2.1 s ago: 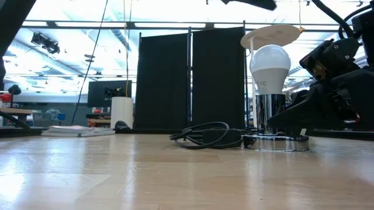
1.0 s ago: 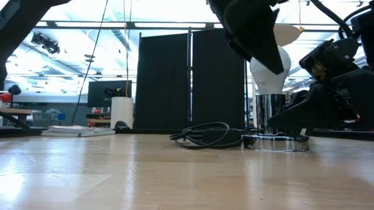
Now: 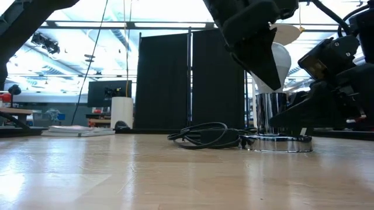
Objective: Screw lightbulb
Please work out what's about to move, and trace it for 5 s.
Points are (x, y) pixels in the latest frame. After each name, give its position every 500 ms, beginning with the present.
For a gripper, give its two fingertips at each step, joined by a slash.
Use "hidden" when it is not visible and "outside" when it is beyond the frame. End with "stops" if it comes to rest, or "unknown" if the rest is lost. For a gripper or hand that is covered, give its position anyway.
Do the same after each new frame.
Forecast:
white light bulb: (270, 67) (251, 69) (242, 69) (248, 62) (248, 65) (247, 68) (245, 68) (245, 68) (245, 68) (243, 69) (229, 75)
chrome lamp base: (277, 125) (255, 125) (246, 125) (247, 119) (249, 122) (250, 125) (248, 125) (248, 125) (248, 125) (246, 125) (231, 125)
coiled black power cord: (209, 136) (191, 136) (184, 136) (183, 136) (184, 136) (185, 136) (185, 136) (185, 136) (185, 136) (183, 136) (175, 135)
robot's left gripper: (274, 86)/(280, 87) (253, 91)/(257, 93) (243, 92)/(246, 95) (245, 85)/(252, 84) (247, 79)/(257, 76) (221, 63)/(225, 59) (204, 58)/(202, 59) (190, 91)/(181, 99) (175, 101)/(165, 105) (166, 72)/(168, 68) (162, 78)/(163, 75)
robot's right gripper: (271, 131)/(266, 130) (245, 126)/(241, 124) (242, 127)/(237, 125) (244, 122)/(238, 120) (248, 129)/(239, 126) (246, 125)/(238, 123) (251, 128)/(242, 127) (266, 112)/(255, 115) (268, 116)/(257, 118) (253, 114)/(244, 117) (228, 109)/(224, 111)

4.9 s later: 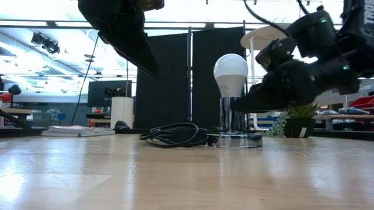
white light bulb: (231, 75) (214, 76) (214, 76) (205, 76) (205, 76) (205, 77) (202, 77) (197, 76) stops
chrome lamp base: (234, 125) (216, 125) (215, 125) (206, 124) (206, 124) (206, 124) (203, 124) (197, 124) stops
coiled black power cord: (178, 135) (160, 135) (160, 135) (152, 135) (151, 135) (152, 135) (149, 135) (144, 134) stops
robot's left gripper: (162, 78)/(163, 75) (164, 76)/(166, 73) (173, 70)/(177, 65) (173, 71)/(178, 66) (172, 73)/(178, 70) (177, 71)/(184, 67) (180, 65)/(187, 64) (180, 67)/(187, 66) (178, 71)/(183, 70) (179, 55)/(183, 50) (183, 56)/(183, 45)
robot's right gripper: (231, 106)/(227, 109) (202, 119)/(201, 120) (205, 114)/(203, 116) (178, 95)/(179, 99) (185, 107)/(184, 112) (186, 109)/(186, 113) (184, 121)/(185, 123) (178, 115)/(179, 119) (177, 108)/(177, 112) (178, 113)/(179, 117) (179, 117)/(179, 120)

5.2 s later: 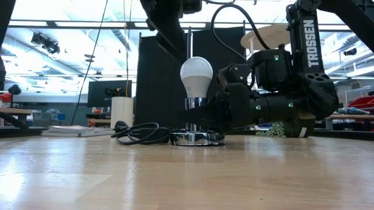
robot's left gripper: (187, 64)/(187, 54) (192, 72)/(190, 62) (206, 85)/(202, 78) (210, 87)/(209, 82) (204, 92)/(196, 91) (202, 93)/(198, 91) (197, 95)/(203, 89) (194, 97)/(212, 88) (200, 95)/(209, 84) (206, 92)/(186, 95) (209, 89)/(195, 94)

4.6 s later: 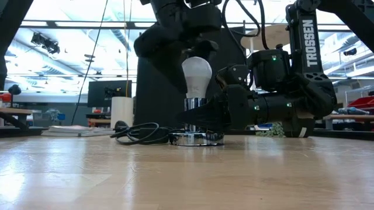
robot's left gripper: (210, 90)/(188, 95) (209, 89)/(195, 94) (201, 93)/(203, 90) (198, 94)/(215, 83) (205, 92)/(199, 90) (210, 89)/(186, 97) (208, 90)/(195, 94) (199, 94)/(204, 90) (196, 95)/(215, 80) (209, 83)/(202, 83) (210, 85)/(190, 90)

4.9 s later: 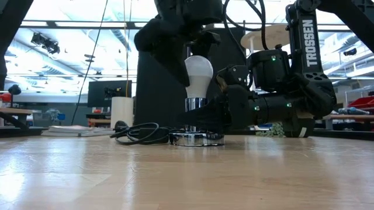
robot's left gripper: (211, 84)/(190, 88) (203, 90)/(196, 90) (194, 93)/(211, 84) (203, 89)/(207, 85) (207, 87)/(186, 92) (208, 86)/(198, 89) (195, 90)/(209, 85) (197, 91)/(211, 81) (204, 86)/(191, 91) (214, 82)/(192, 91) (212, 83)/(194, 91)

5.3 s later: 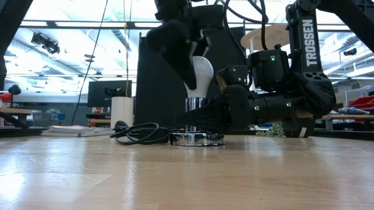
robot's left gripper: (206, 85)/(198, 89) (194, 91)/(211, 83) (200, 89)/(209, 83) (212, 82)/(194, 92) (210, 83)/(181, 95) (210, 83)/(190, 92) (203, 87)/(198, 88) (195, 91)/(211, 81) (194, 91)/(202, 86) (205, 85)/(188, 93) (206, 82)/(189, 93)

